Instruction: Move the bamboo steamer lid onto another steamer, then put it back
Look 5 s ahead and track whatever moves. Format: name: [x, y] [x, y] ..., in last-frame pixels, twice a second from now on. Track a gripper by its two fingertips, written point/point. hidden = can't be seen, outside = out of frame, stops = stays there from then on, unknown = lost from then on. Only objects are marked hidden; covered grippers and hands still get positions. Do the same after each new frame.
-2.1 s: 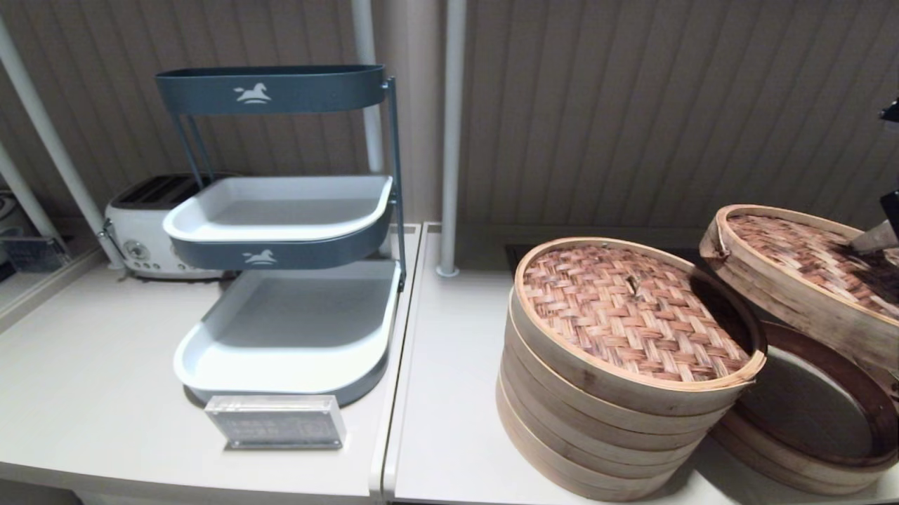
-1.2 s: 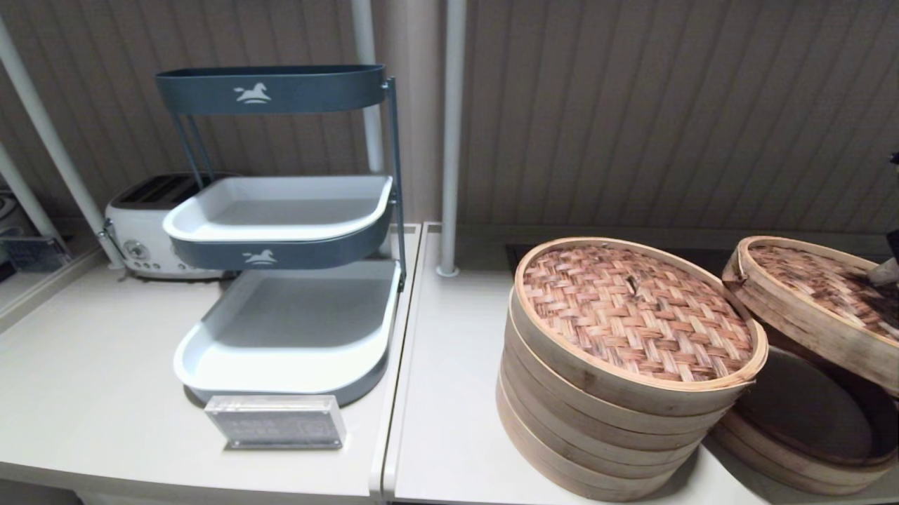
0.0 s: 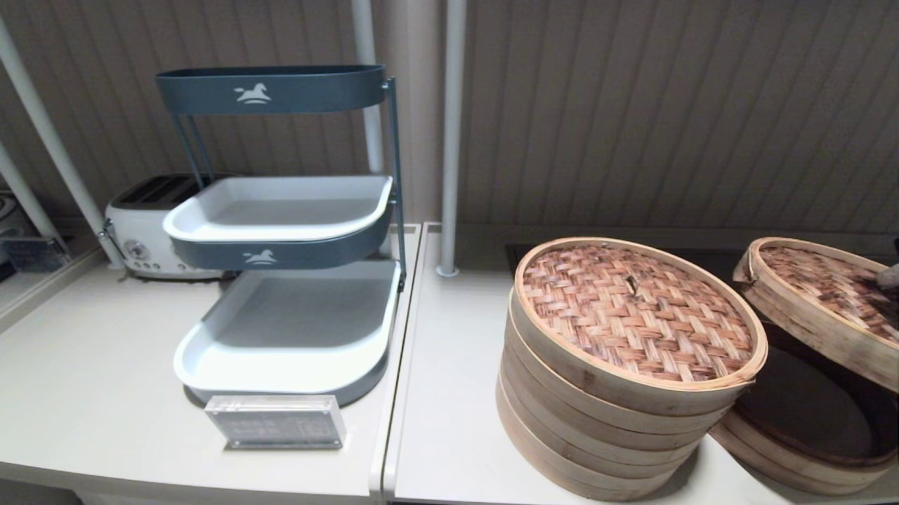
woven bamboo steamer lid: [861, 316] [869, 321] [864, 328] [855, 336] [846, 346] [837, 357] [829, 367] [823, 377] [816, 389] stops
robot's right gripper: [891, 288]/[896, 288] outside outside [886, 312]/[891, 312] [876, 324]/[881, 324] [861, 337]/[866, 337] [847, 343]/[852, 343] [841, 351]/[845, 351] [832, 363]/[837, 363] [825, 372]/[830, 372] [824, 360]/[829, 360]

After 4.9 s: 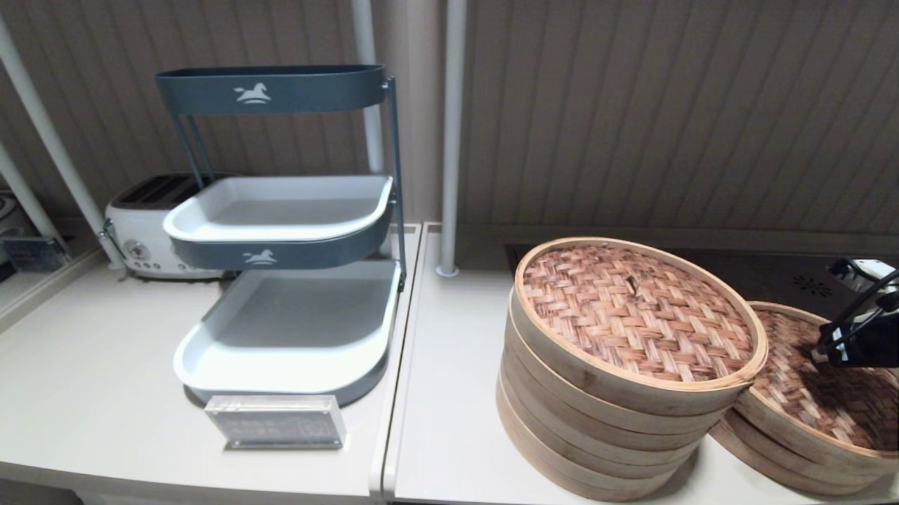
robot's right gripper: [824, 362]/[829, 362] [822, 363]/[826, 363] [813, 357]/[818, 357] [814, 358]/[818, 358] [814, 359]/[819, 359] [818, 358]/[822, 358] [818, 362]/[822, 362] [814, 360]/[819, 360] [813, 362]/[817, 362] [801, 362]/[830, 363] [804, 338]/[864, 339]

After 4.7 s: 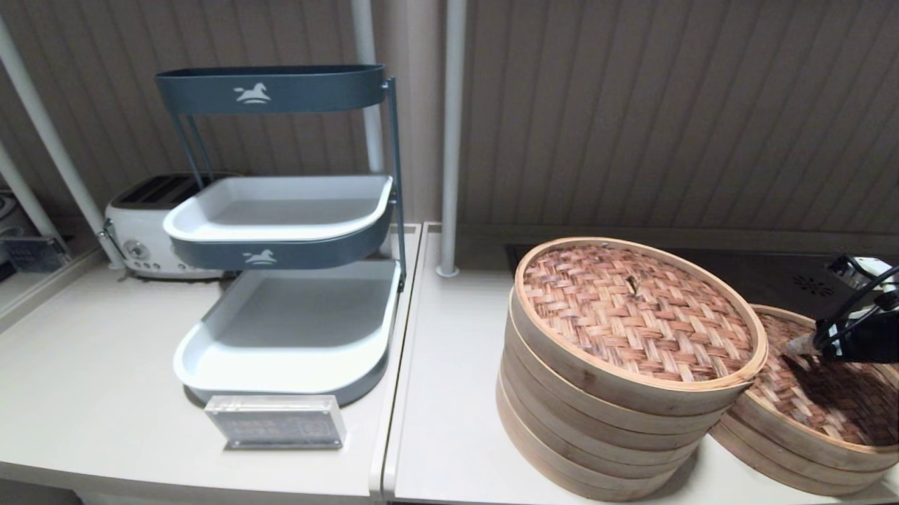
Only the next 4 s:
robot's right gripper: [795, 358]/[840, 360] [824, 323]/[884, 324] outside outside outside outside outside stops

